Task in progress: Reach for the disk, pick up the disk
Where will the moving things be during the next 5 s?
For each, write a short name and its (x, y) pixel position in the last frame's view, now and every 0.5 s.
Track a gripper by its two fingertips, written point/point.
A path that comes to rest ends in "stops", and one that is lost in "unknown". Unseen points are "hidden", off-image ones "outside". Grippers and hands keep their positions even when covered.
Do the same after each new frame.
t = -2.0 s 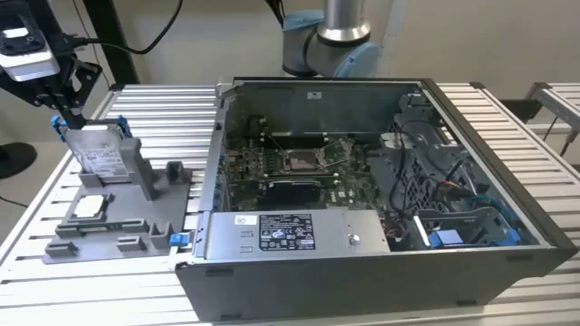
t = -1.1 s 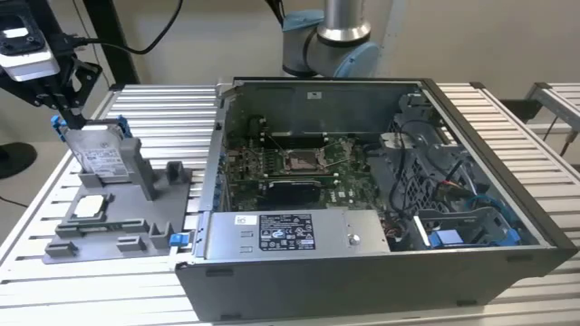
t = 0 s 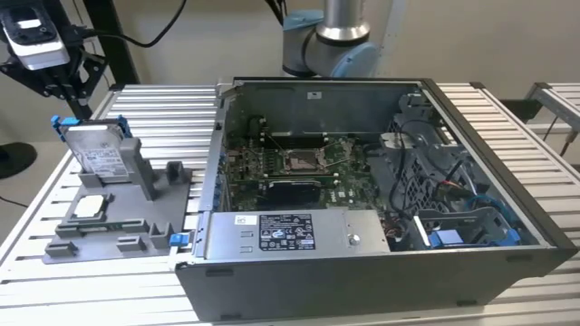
gripper: (89, 118)/(89, 118) (93, 110)/(93, 110) (90, 105)/(90, 105) (78, 103)/(78, 103) (66, 103)/(66, 103) stops

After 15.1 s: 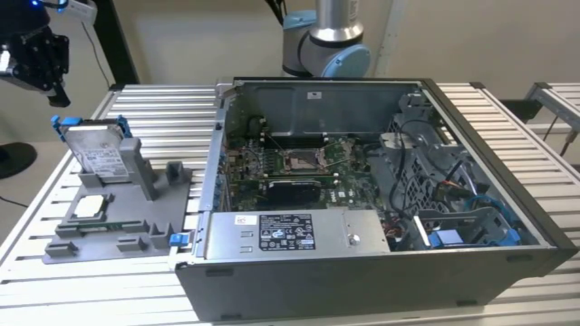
gripper: (62, 106)/(62, 106) (64, 106)/(64, 106) (64, 106)/(64, 106) (65, 106)/(65, 106) (65, 107)/(65, 107) (68, 97)/(59, 112) (72, 86)/(51, 117) (72, 86)/(51, 117) (73, 88)/(52, 119) (75, 92)/(56, 124) (77, 97)/(58, 129)

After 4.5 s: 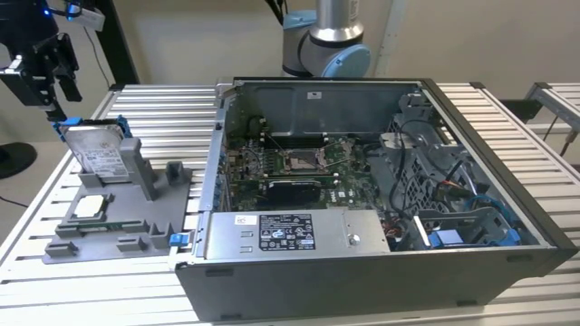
gripper: (75, 92)/(56, 124) (77, 97)/(58, 129) (78, 101)/(59, 134) (80, 106)/(62, 138) (82, 110)/(64, 142) (84, 114)/(67, 146) (86, 118)/(70, 151) (88, 122)/(72, 155) (90, 126)/(74, 159) (92, 130)/(76, 162) (93, 131)/(77, 164)

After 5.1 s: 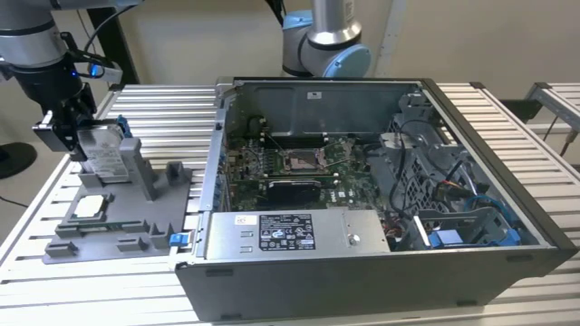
hard disk in blue caddy: (100, 149) (100, 149) (100, 149) (100, 150) (100, 150) (99, 150) (99, 149) (97, 146) (95, 141) (93, 137) (92, 134)
gripper: (93, 131)/(77, 164) (88, 152)/(88, 152) (88, 152)/(88, 152) (88, 152)/(88, 152) (88, 152)/(88, 152) (88, 152)/(88, 152) (87, 151)/(87, 151) (84, 146)/(84, 146) (81, 140)/(81, 140) (78, 135)/(78, 135) (76, 130)/(76, 130)

